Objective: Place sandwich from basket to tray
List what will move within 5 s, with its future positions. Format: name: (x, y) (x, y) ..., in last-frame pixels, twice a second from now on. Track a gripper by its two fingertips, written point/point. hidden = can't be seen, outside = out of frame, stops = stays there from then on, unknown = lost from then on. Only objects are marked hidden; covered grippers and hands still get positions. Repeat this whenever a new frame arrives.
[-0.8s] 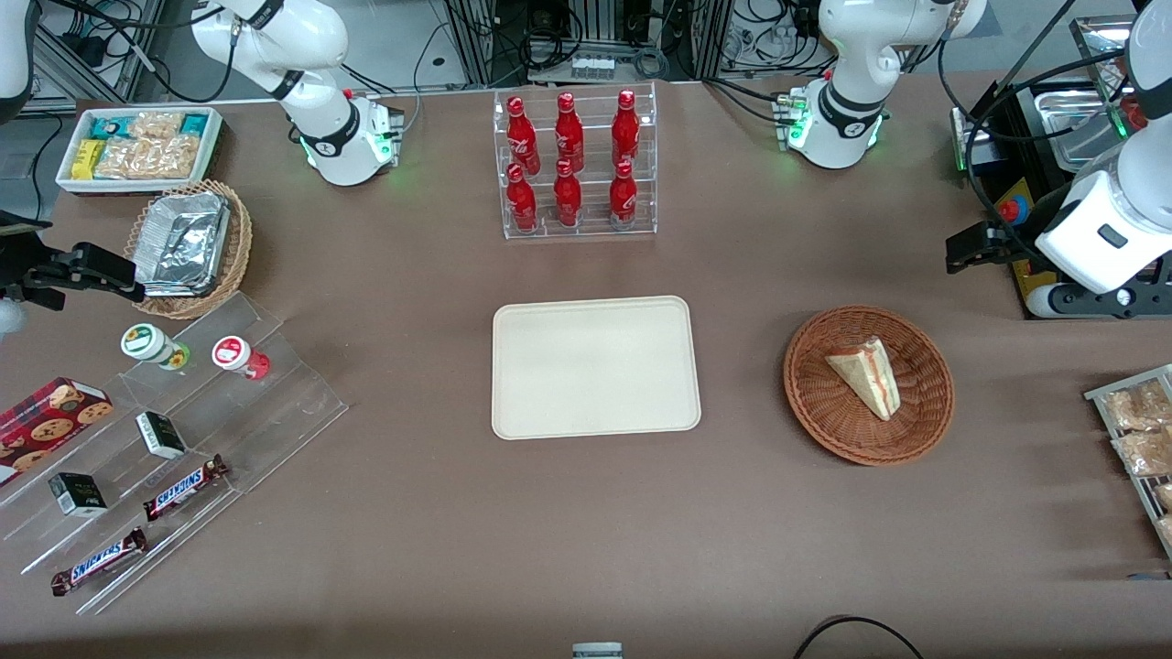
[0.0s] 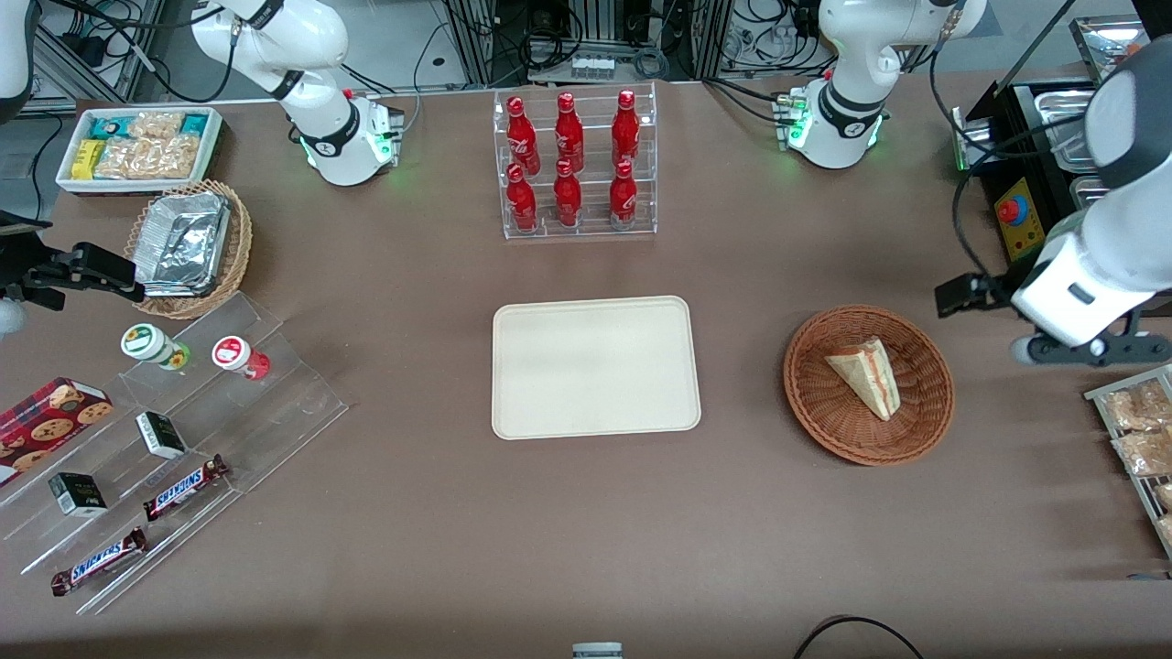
wrapped triangular sandwich: (866, 375) (866, 375) (866, 375) (866, 375) (866, 375) (866, 375) (866, 375) (862, 375) (809, 373) (701, 372) (630, 372)
gripper: (944, 309)/(1017, 308) (908, 358)/(970, 349) (887, 382)/(937, 354) (866, 383)/(908, 354) (857, 371)/(897, 344) (851, 373)/(889, 346) (847, 372)/(879, 349) (856, 365)/(868, 357) (807, 341)/(816, 338) (689, 345)/(697, 344) (614, 346)/(622, 345)

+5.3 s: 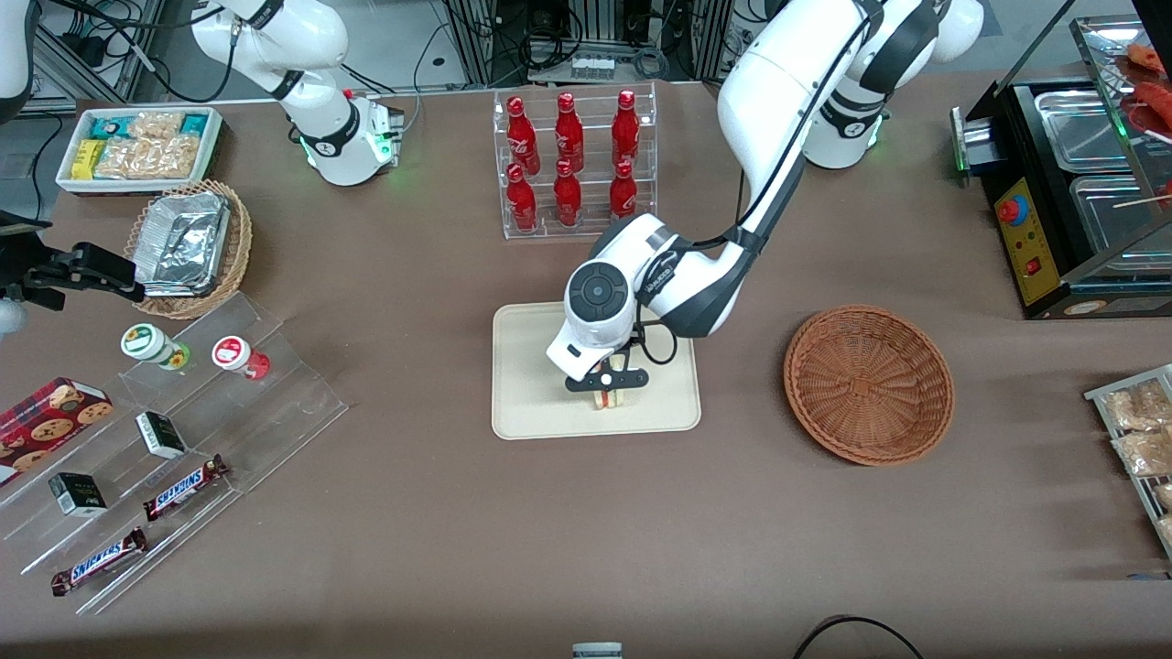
gripper: (602, 349)/(610, 348) (589, 351)/(597, 350) (585, 350)/(593, 350) (585, 350)/(593, 350) (572, 351)/(606, 349) (559, 349)/(611, 346) (609, 347)/(667, 349) (696, 368)/(758, 368) (768, 353)/(832, 353) (825, 309)/(891, 310) (872, 276)/(941, 275)

